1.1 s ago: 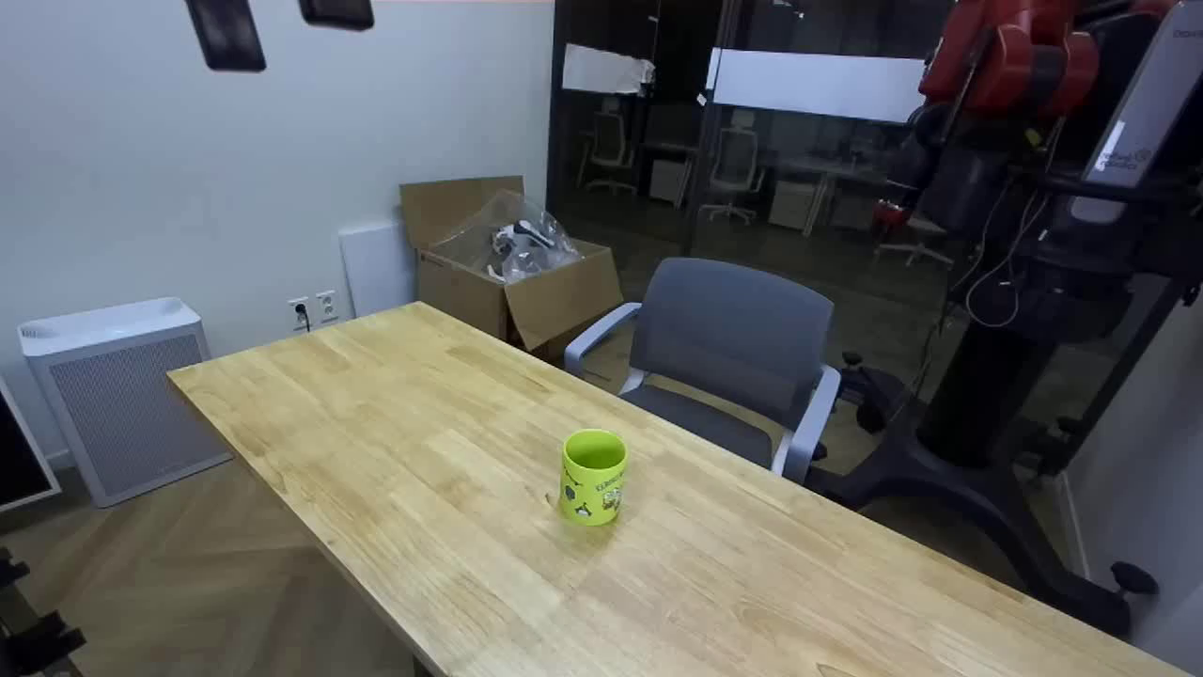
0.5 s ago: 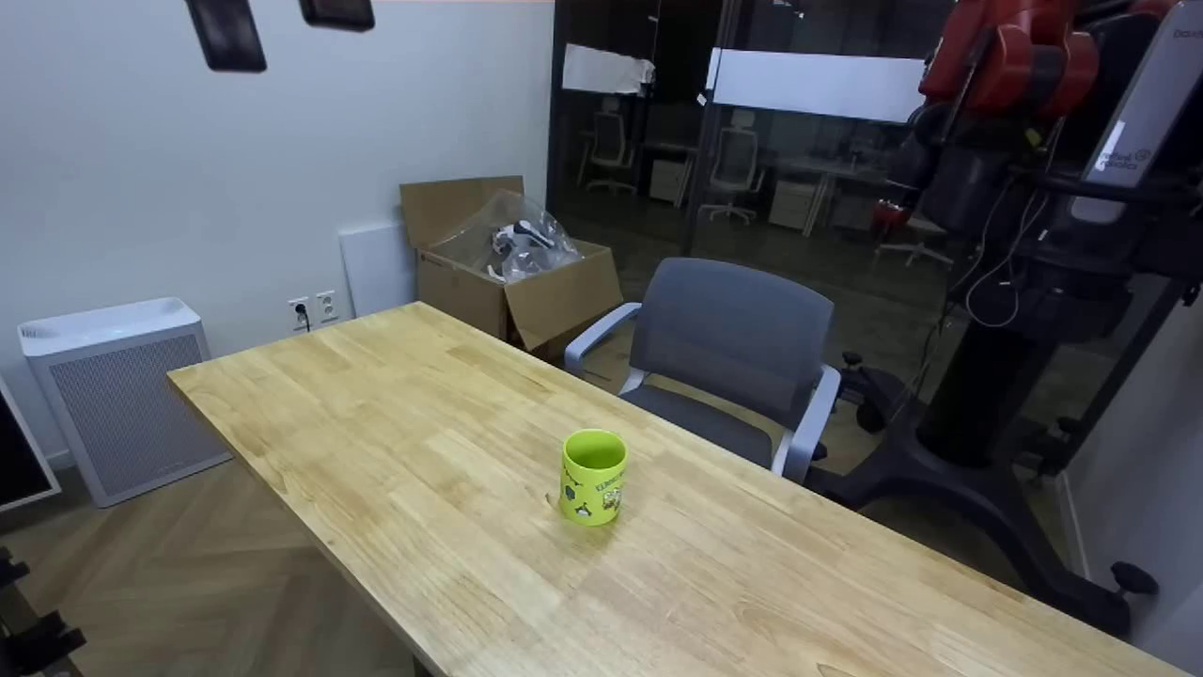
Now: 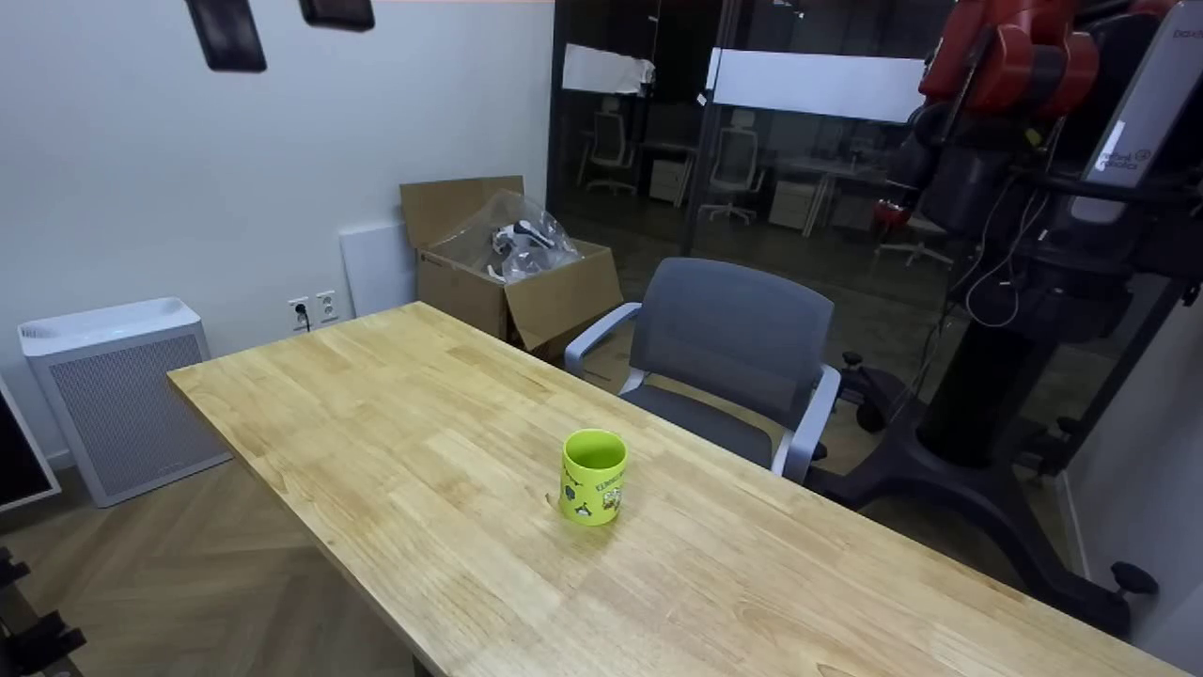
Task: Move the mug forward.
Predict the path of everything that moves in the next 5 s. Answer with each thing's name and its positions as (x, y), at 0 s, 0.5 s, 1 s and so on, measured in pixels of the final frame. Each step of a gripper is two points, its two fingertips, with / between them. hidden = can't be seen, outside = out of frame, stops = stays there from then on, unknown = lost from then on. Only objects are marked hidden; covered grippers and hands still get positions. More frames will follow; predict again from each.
gripper: (342, 20)/(245, 62) (507, 107)/(399, 123) (598, 292)/(501, 263) (591, 319)/(503, 293) (624, 326)/(544, 313) (589, 405)/(522, 382) (593, 427)/(527, 404) (602, 452)/(536, 434) (606, 455)/(543, 442) (600, 451)/(548, 440) (586, 450)/(565, 446)

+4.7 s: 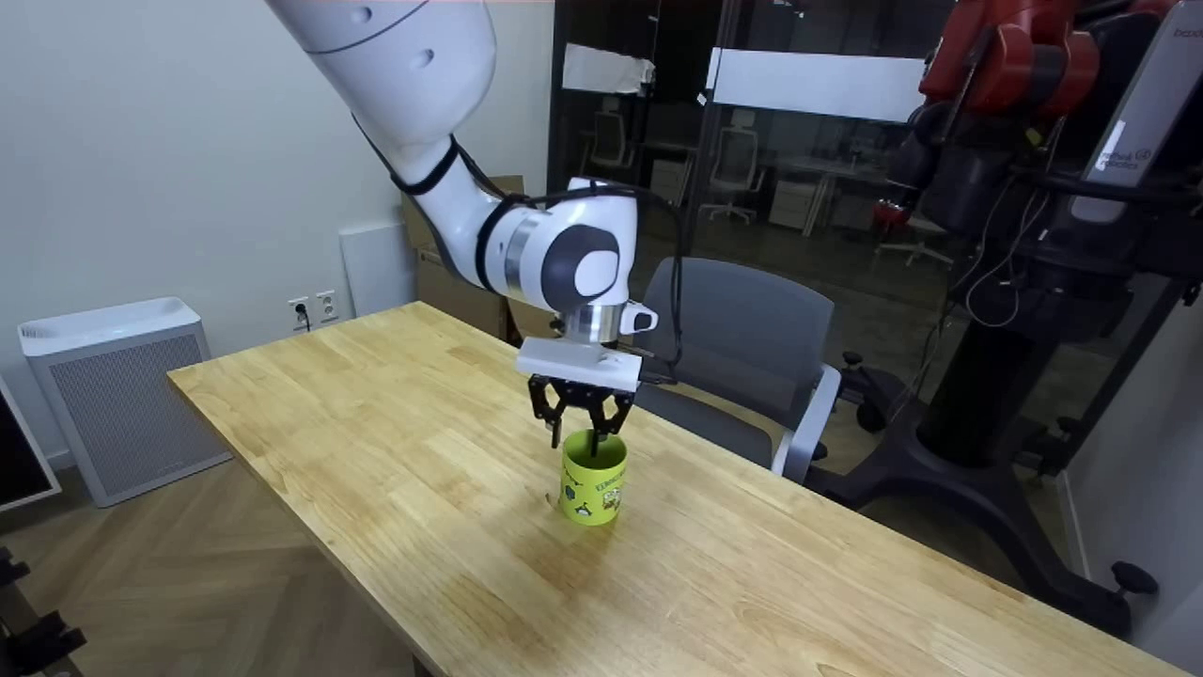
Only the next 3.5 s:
lime green printed mug: (594, 478) (603, 468) (603, 468) (569, 478) (535, 488) (506, 498) (500, 501) (496, 502)
gripper: (593, 451)/(556, 444) (580, 449)/(572, 447) (579, 449)/(573, 447) (555, 452)/(549, 450) (495, 465)/(489, 463) (483, 473)/(477, 471) (476, 475)/(470, 472) (475, 478)/(464, 473)

